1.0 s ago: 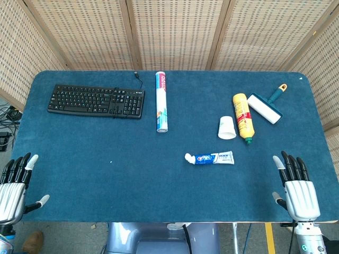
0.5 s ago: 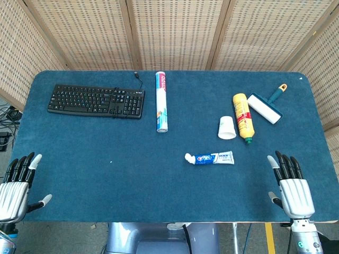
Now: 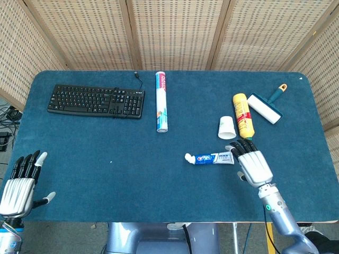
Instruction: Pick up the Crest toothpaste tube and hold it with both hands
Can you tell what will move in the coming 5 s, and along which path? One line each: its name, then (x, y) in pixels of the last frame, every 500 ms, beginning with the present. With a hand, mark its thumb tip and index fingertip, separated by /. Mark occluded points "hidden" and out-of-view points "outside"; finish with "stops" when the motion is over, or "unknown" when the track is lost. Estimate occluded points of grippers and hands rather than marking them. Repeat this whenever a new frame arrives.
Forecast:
blue and white Crest toothpaste tube: (210, 158) (210, 158) (210, 158) (210, 158) (204, 158) (191, 152) (166, 147) (151, 146) (145, 148) (145, 147) (146, 144)
left robot hand: (54, 193)/(46, 153) (55, 191)/(47, 151) (57, 190)/(50, 150) (57, 190)/(49, 150) (58, 190)/(51, 151) (68, 177)/(61, 136) (108, 153)/(101, 114) (136, 141)/(129, 104) (149, 140)/(141, 106) (148, 140)/(140, 108) (141, 139)/(133, 108)
right robot hand: (238, 173)/(226, 147) (222, 167)/(211, 146) (219, 168)/(209, 150) (217, 165)/(209, 151) (213, 164)/(207, 152) (201, 158)/(193, 146) (177, 153)/(169, 140) (163, 151)/(154, 138) (157, 151)/(148, 138) stops

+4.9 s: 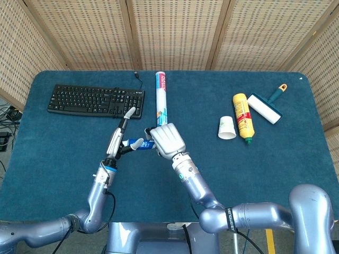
blue and white Crest toothpaste tube: (146, 144) (147, 142) (151, 141) (154, 141) (155, 141) (155, 141) (157, 141) (158, 140) (159, 140) (165, 140) (179, 143)
left robot hand: (142, 139)/(135, 108) (137, 137)/(131, 107) (140, 134)/(134, 106) (144, 133)/(136, 106) (145, 132)/(137, 105) (145, 132)/(136, 104) (149, 133)/(137, 104) (148, 132)/(138, 103) (148, 130)/(137, 102) (136, 131)/(125, 101) (109, 132)/(93, 95)
right robot hand: (157, 151)/(147, 137) (157, 149)/(149, 136) (159, 148)/(150, 135) (160, 147)/(151, 134) (160, 147)/(151, 133) (160, 147)/(152, 133) (162, 147)/(153, 133) (163, 146)/(155, 133) (164, 146)/(156, 132) (169, 146)/(162, 134) (183, 148)/(176, 137)

